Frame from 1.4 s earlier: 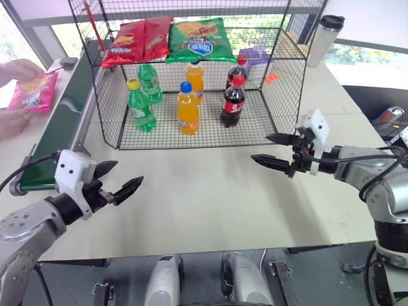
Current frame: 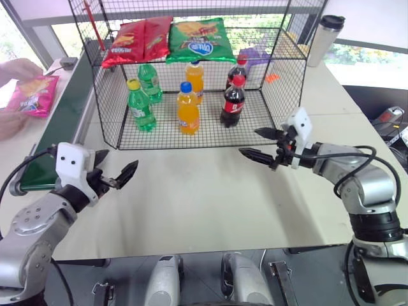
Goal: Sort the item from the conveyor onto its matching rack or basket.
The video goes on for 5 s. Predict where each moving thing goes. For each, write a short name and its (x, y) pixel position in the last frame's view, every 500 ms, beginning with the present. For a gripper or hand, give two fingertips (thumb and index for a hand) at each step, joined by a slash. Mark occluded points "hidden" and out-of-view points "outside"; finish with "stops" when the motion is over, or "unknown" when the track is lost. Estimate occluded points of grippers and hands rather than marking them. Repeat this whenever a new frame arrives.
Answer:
pink chip bag: (34, 96) (53, 80) (79, 71) (68, 91) (57, 114) (53, 128) (50, 129) (35, 111) (75, 99) (145, 95) (179, 94)
left gripper: (109, 150)/(138, 160) (109, 151)/(138, 162) (108, 151)/(137, 163) (43, 132)/(66, 151) (20, 126)/(37, 150) (29, 128)/(42, 150) (19, 132)/(27, 142) (9, 117)/(12, 121) (46, 107)/(48, 111) (115, 107)/(117, 111) (145, 101)/(148, 105)
right gripper: (254, 131)/(238, 150) (254, 131)/(238, 150) (256, 131)/(238, 150) (231, 122)/(217, 144) (219, 115)/(207, 139) (221, 113)/(209, 138) (224, 112)/(211, 136) (233, 98)/(219, 118) (238, 93)/(229, 112) (235, 92)/(228, 110) (221, 97)/(215, 107)
hand on the right: (32, 80)/(43, 75) (27, 59)/(36, 50) (23, 42)/(29, 31) outside outside outside outside outside outside outside outside

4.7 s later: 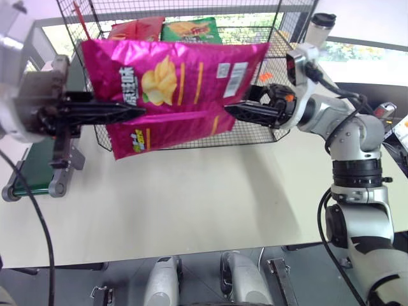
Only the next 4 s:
pink chip bag: (171, 94) (184, 94) (227, 65) (283, 29) (275, 22) (253, 19) (259, 25) (258, 32) (263, 33)
left gripper: (143, 107)/(146, 112) (146, 97)/(149, 100) (141, 88)/(153, 99) (136, 79)/(158, 96) (137, 85)/(162, 103) (134, 90)/(162, 107) (135, 94)/(162, 108) (135, 98)/(163, 113) (125, 96)/(154, 110)
right gripper: (233, 91)/(224, 108) (214, 101)/(208, 107) (249, 68)/(244, 72) (293, 26)/(288, 30) (280, 24)/(276, 28) (254, 19)/(251, 23) (268, 17)/(259, 30) (273, 8)/(252, 39) (279, 15)/(255, 47)

